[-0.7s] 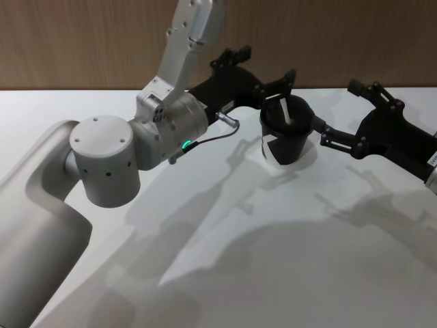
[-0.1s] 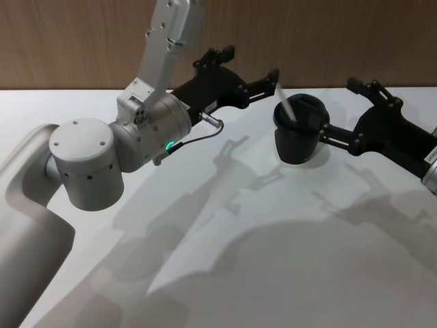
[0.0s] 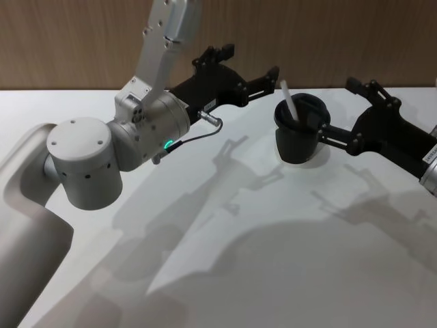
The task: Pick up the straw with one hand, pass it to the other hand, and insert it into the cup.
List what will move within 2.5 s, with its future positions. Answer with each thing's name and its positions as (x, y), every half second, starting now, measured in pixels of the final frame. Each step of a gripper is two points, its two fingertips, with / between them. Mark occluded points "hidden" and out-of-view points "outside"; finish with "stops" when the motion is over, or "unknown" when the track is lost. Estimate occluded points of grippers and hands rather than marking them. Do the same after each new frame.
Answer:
robot's left gripper: (233, 47)/(275, 70) (238, 36)/(280, 61) (239, 48)/(280, 74) (232, 64)/(272, 90) (228, 69)/(268, 94) (227, 70)/(267, 96)
robot's right gripper: (311, 115)/(348, 81) (306, 114)/(343, 81) (308, 109)/(345, 78) (310, 107)/(347, 77) stops

